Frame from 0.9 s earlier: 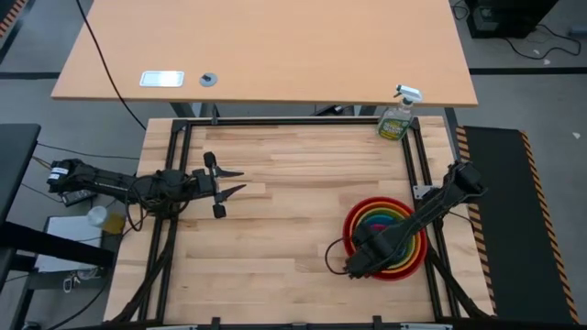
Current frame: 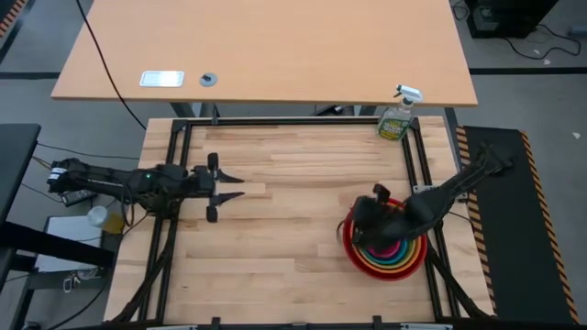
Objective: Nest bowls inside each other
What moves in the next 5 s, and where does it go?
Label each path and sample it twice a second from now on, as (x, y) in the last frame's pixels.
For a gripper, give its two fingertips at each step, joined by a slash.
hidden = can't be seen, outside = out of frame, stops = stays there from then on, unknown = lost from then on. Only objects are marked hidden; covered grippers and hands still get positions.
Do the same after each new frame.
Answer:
robot's left gripper: (244, 182)/(244, 192) (233, 184)/(233, 194) (232, 195)/(231, 204) (228, 201)/(226, 211) (228, 194)/(226, 204) (227, 197)/(226, 207) (228, 201)/(226, 211) stops
robot's right gripper: (348, 216)/(351, 211) (367, 181)/(368, 178) (383, 173)/(384, 170) (378, 182)/(378, 179) (373, 185)/(373, 182) (376, 182)/(375, 179) (373, 168)/(374, 165) (377, 159)/(378, 157) stops

